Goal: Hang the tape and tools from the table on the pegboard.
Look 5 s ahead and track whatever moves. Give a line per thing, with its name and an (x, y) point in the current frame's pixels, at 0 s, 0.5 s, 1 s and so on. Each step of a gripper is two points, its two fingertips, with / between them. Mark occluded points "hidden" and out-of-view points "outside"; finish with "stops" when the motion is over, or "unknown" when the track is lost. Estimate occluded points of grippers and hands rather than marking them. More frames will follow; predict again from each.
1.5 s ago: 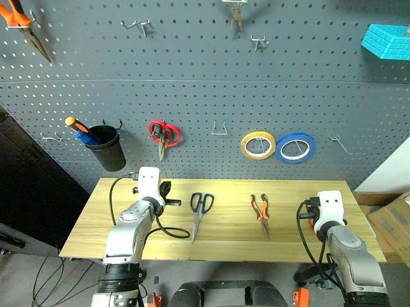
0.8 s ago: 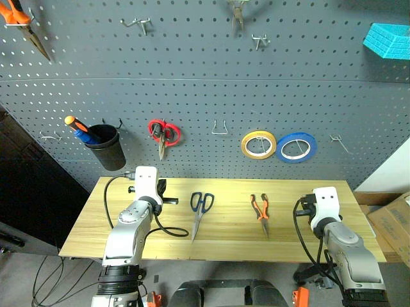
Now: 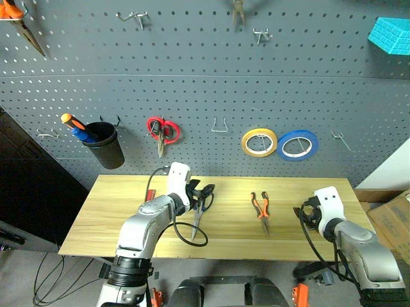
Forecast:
red tape roll: (322, 220) (322, 211) (322, 203) (321, 201) (320, 200) (320, 200) hidden hidden (352, 147) (327, 135) (316, 129)
orange and black pliers: (262, 212) (260, 203) (259, 195) (258, 192) (257, 191) (257, 191) (258, 193) (248, 194) (241, 194) stops
blue-handled scissors: (200, 212) (196, 204) (193, 197) (190, 194) (189, 193) (189, 193) (191, 193) hidden hidden hidden (176, 209)
red-handled screwdriver: (147, 213) (141, 209) (135, 205) (131, 203) (129, 201) (129, 201) (131, 203) (125, 215) (120, 225) stops
left gripper: (199, 180)/(214, 185) (231, 192)/(249, 201) (263, 203)/(283, 216) (268, 201)/(292, 215) (272, 200)/(297, 214) (273, 198)/(299, 212) (285, 182)/(310, 195) (283, 159)/(307, 175) (282, 140)/(307, 156) (279, 129)/(304, 144) (272, 131)/(297, 146)
right gripper: (293, 208)/(315, 201) (302, 208)/(324, 199) (310, 209)/(332, 196) (304, 204)/(327, 194) (303, 200)/(322, 193) (308, 198)/(315, 196) (331, 201)/(336, 198) (335, 172)/(342, 170) (331, 150)/(338, 148) (308, 140)/(315, 139) (299, 135)/(307, 133)

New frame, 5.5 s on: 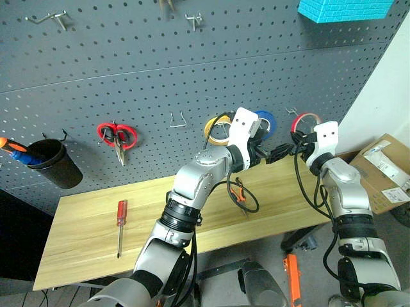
red tape roll: (306, 127) (295, 125) (296, 125) (300, 127) (324, 129) (349, 125) (350, 124) (350, 124) (350, 124) (351, 127) (349, 131)
orange and black pliers: (239, 195) (239, 195) (240, 195) (242, 196) (251, 194) (260, 189) (259, 188) (259, 188) (261, 188) (261, 182) (261, 175)
blue-handled scissors: (176, 209) (176, 209) (177, 209) hidden (190, 199) (195, 191) (195, 189) (195, 189) (195, 189) (195, 193) (196, 198)
red-handled screwdriver: (121, 227) (122, 226) (122, 225) (124, 223) (133, 209) (138, 198) (136, 196) (136, 196) (136, 196) (137, 198) (139, 200)
left gripper: (268, 131)/(294, 145) (266, 132)/(292, 146) (266, 132)/(292, 145) (242, 157)/(265, 170) (217, 192)/(242, 200) (204, 199)/(228, 207) (207, 197)/(231, 205) (208, 194)/(233, 201) (209, 191)/(233, 198) (212, 181)/(236, 189) (214, 171)/(240, 179)
right gripper: (291, 132)/(298, 130) (288, 132)/(299, 128) (285, 141)/(312, 132) (286, 182)/(311, 175) (266, 199)/(286, 191) (251, 178)/(269, 171) (250, 177)/(268, 169) (250, 178)/(265, 171) (256, 183)/(264, 179) (256, 180)/(264, 177) (254, 175)/(266, 172)

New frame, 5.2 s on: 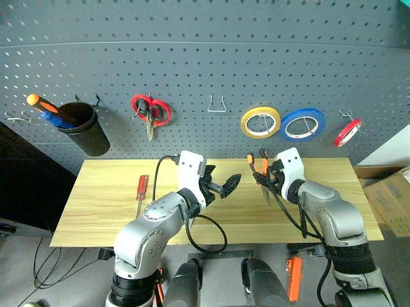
red tape roll: (348, 132) (344, 136) (344, 139) (344, 143) (343, 143) (342, 143) (340, 142) stops
orange and black pliers: (261, 173) (242, 143) (225, 114) (207, 85) (219, 75) (228, 82) (225, 95) (222, 106) (219, 107) stops
left gripper: (215, 166)/(241, 175) (203, 154)/(232, 161) (191, 142)/(223, 147) (178, 130)/(213, 134) (173, 128)/(208, 130) (174, 131)/(207, 134) (174, 131)/(208, 134) (175, 131)/(209, 134) (175, 132)/(209, 135) (176, 134)/(209, 136) (178, 137)/(210, 140)
right gripper: (254, 173)/(266, 170) (234, 145)/(249, 141) (216, 117)/(233, 114) (197, 90)/(217, 86) (209, 79)/(229, 76) (218, 86)/(236, 83) (211, 92)/(235, 85) (205, 98)/(235, 87) (205, 105)/(233, 91) (204, 111)/(232, 96) (216, 122)/(242, 106)

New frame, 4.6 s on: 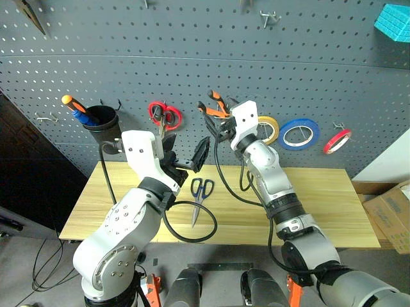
red tape roll: (337, 141) (338, 141) (336, 140) (337, 134) (338, 127) (340, 123) (341, 122) (341, 122) (343, 122) (346, 123) (345, 125)
orange and black pliers: (217, 109) (217, 109) (215, 109) (212, 102) (208, 95) (205, 91) (204, 90) (204, 90) (205, 89) stops
blue-handled scissors: (201, 198) (201, 198) (199, 198) (197, 194) (194, 191) (192, 189) (192, 188) (190, 188) (183, 183) (174, 175) (167, 162)
red-handled screwdriver: hidden hidden (145, 201) (141, 199) (137, 197) (134, 195) (134, 194) (133, 194) (134, 194) (135, 193) hidden
left gripper: (176, 134)/(209, 136) (178, 138)/(211, 141) (183, 157)/(208, 157) (180, 174)/(207, 175) (177, 191)/(206, 194) (174, 197)/(204, 199) (176, 195)/(199, 197) (182, 195)/(193, 196) (180, 192)/(185, 193) (171, 187)/(177, 187) (164, 177)/(170, 177)
right gripper: (204, 113)/(231, 98) (218, 124)/(245, 107) (227, 159)/(244, 137) (228, 178)/(240, 152) (229, 196)/(236, 167) (227, 204)/(232, 174) (226, 205)/(231, 175) (227, 205)/(232, 175) (226, 200)/(231, 170) (223, 189)/(231, 161) (221, 176)/(231, 148)

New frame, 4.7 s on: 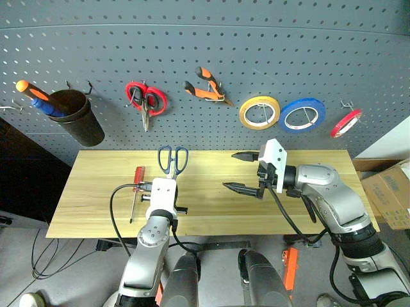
red tape roll: (346, 123) (345, 125) (344, 127) (343, 129) (340, 131) stops
orange and black pliers: (208, 89) (209, 91) (211, 93) (212, 95) stops
blue-handled scissors: (173, 171) (162, 156) (152, 142) (142, 128) (140, 126) (143, 126) (152, 125) (155, 125) (152, 119) (152, 119) (158, 118)
left gripper: (170, 185)/(175, 185) (160, 173)/(167, 173) (151, 160)/(160, 160) (142, 148)/(152, 148) (141, 146)/(151, 146) (144, 146)/(154, 145) (152, 147)/(160, 146) (154, 145)/(161, 144) (143, 143)/(176, 145) (144, 170)/(176, 171) (124, 210)/(156, 212)
right gripper: (222, 184)/(231, 155) (220, 170)/(230, 143) (218, 157)/(229, 130) (215, 142)/(228, 117) (214, 140)/(228, 116) (214, 139)/(228, 116) (215, 139)/(229, 116) (215, 139)/(230, 116) (215, 139)/(230, 116) (215, 158)/(228, 131) (192, 181)/(206, 152)

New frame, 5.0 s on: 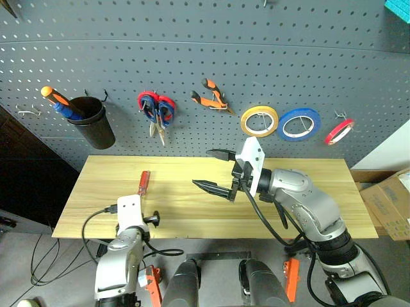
red tape roll: (339, 132) (342, 128) (345, 124) (346, 122) (346, 122) (348, 123) (348, 124) stops
orange and black pliers: (212, 98) (211, 94) (210, 91) (207, 89) (207, 88) (207, 88) (209, 88) stops
blue-handled scissors: (158, 118) (156, 114) (153, 111) (148, 110) (143, 109) (149, 109) (145, 109) (145, 109) stops
red-handled screwdriver: (141, 196) (140, 195) (138, 193) (139, 193) (145, 193) (160, 188) (156, 189) (152, 190) (151, 189) (152, 186) (147, 174)
left gripper: (124, 210)/(156, 212) (124, 202)/(154, 204) (124, 193)/(153, 195) (130, 191)/(148, 192) (139, 193)/(148, 194) (156, 190)/(161, 191) (154, 190)/(159, 191) (150, 192)/(155, 192) (149, 191)/(154, 192) (149, 188)/(154, 188) (145, 177)/(150, 178)
right gripper: (192, 181)/(206, 152) (189, 188)/(201, 159) (186, 196)/(197, 166) (187, 196)/(197, 166) (189, 191)/(200, 162) (196, 175)/(209, 148) (198, 169)/(212, 145) (199, 171)/(213, 146) (201, 171)/(215, 147) (203, 172)/(217, 148) (204, 168)/(218, 144)

